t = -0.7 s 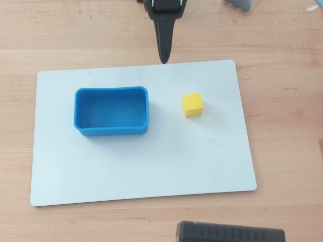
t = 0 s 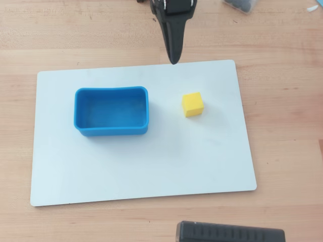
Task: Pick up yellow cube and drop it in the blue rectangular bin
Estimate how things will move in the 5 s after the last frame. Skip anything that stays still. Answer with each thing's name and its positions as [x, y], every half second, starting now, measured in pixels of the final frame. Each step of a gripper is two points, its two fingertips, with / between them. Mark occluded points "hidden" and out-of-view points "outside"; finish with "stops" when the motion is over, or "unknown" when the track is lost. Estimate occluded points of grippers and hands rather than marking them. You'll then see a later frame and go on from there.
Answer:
yellow cube: [193, 104] [193, 104] [193, 104] [193, 104] [193, 104] [191, 103] [183, 94] [163, 87] [117, 90] [98, 118] [91, 119]
gripper: [177, 66]/[177, 66] [182, 73]/[182, 73] [194, 96]/[194, 96] [198, 100]/[193, 83] [195, 98]/[191, 78] [190, 98]/[187, 81] [189, 99]/[188, 89] [164, 93]/[164, 84] [117, 95]/[120, 87] [99, 97]/[105, 87] [137, 70]/[138, 67]

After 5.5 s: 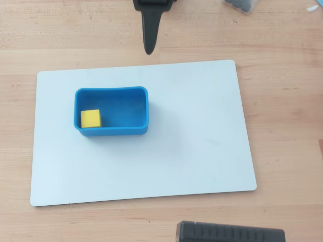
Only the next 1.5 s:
gripper: [149, 57]/[149, 57] [149, 64]/[149, 64] stops

